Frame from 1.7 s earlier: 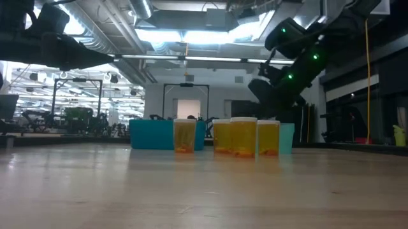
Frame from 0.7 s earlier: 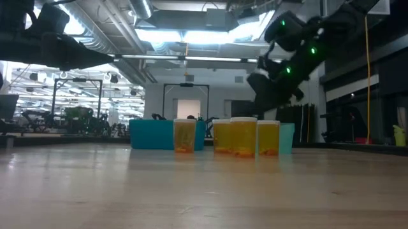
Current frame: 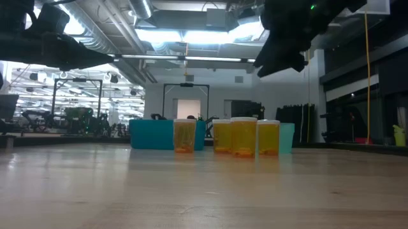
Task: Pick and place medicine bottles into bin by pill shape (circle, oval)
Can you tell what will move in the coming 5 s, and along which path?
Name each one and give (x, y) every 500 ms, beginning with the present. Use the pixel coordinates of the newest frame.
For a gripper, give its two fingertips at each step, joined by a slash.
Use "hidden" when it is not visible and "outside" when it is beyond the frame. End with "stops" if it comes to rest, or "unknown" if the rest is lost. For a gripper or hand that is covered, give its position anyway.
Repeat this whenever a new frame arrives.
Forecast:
robot's left gripper: (113, 61)/(112, 60) (113, 61)/(111, 60) (113, 61)/(111, 60) (113, 61)/(112, 60) (115, 44)/(113, 36) (143, 55)/(142, 50) (167, 89)/(168, 90) (161, 97)/(168, 92) (148, 118)/(160, 115) (168, 137)/(182, 138) (177, 129)/(193, 129)
robot's right gripper: (256, 65)/(260, 75) (294, 73)/(291, 82) (318, 45)/(303, 59) (322, 52)/(312, 61) (326, 66)/(318, 73) (327, 63)/(319, 68) stops

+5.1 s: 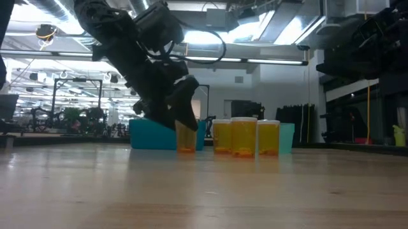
amber pill bottle with white cap: (186, 135) (186, 135) (184, 101) (179, 69) (172, 119) hidden hidden hidden hidden hidden hidden
amber pill bottle with white cap: (223, 136) (223, 136) (223, 136) (223, 136) (223, 136) (223, 136) (223, 136) (223, 136) (223, 136) (225, 136) (231, 136)
robot's left gripper: (179, 128)/(195, 128) (184, 135)/(201, 134) (196, 117)/(206, 113) (178, 66)/(186, 64) (175, 122)/(182, 122) (175, 125)/(185, 126) (197, 88)/(205, 83) (208, 94)/(215, 91) (201, 132)/(212, 133) (212, 129)/(224, 130) (229, 133)/(242, 133)

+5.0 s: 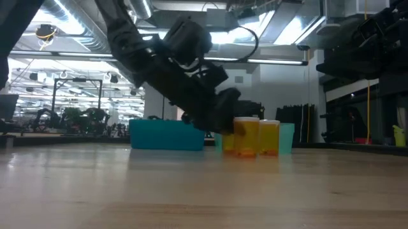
amber pill bottle with white cap: (231, 136) (236, 137) (199, 91) (181, 110) hidden hidden hidden hidden hidden hidden hidden
robot's left gripper: (229, 133)/(242, 133) (236, 127)/(246, 127) (199, 68)/(207, 69) (182, 108)/(189, 108) (166, 122)/(172, 123) (165, 123)/(175, 123) (195, 75)/(205, 68) (215, 46)/(225, 29) (220, 72)/(229, 57) (216, 134)/(227, 134) (254, 134)/(267, 138)

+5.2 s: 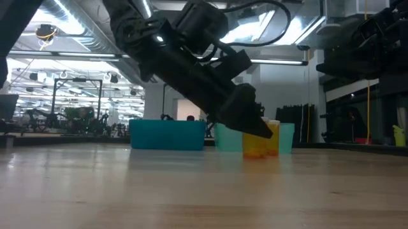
amber pill bottle with white cap: (255, 137) (254, 132) (217, 71) hidden hidden hidden hidden hidden hidden hidden hidden
robot's left gripper: (253, 129)/(267, 134) (255, 125)/(263, 126) (218, 69)/(224, 71) (194, 108)/(198, 109) (191, 118)/(195, 119) (194, 123)/(198, 124) (191, 123)/(198, 124) (214, 94)/(221, 90) (240, 104)/(249, 102) (252, 136)/(263, 138) (261, 129)/(272, 130)

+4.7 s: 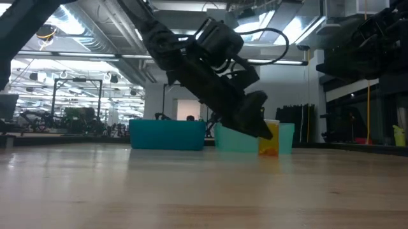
amber pill bottle with white cap: (268, 137) (272, 135) (274, 135) (277, 101) (216, 85) (185, 113) (187, 128) hidden hidden hidden hidden
robot's left gripper: (257, 135)/(269, 137) (266, 125)/(278, 125) (267, 125)/(278, 125) (270, 89)/(280, 89) (213, 76)/(219, 76) (181, 103)/(188, 103) (184, 120)/(190, 119) (183, 121)/(191, 120) (178, 75)/(186, 68) (132, 67)/(133, 57) (120, 77)/(119, 68)

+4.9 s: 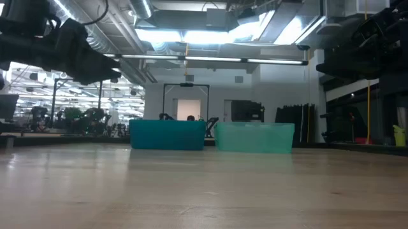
robot's right gripper: (327, 62)/(319, 68) (327, 62)/(319, 68) (327, 62)/(319, 68) (327, 62)/(319, 68) (327, 62)/(319, 68) (327, 62)/(319, 68) (327, 62)/(319, 68) (327, 61)/(319, 67) (329, 49)/(322, 57) stops

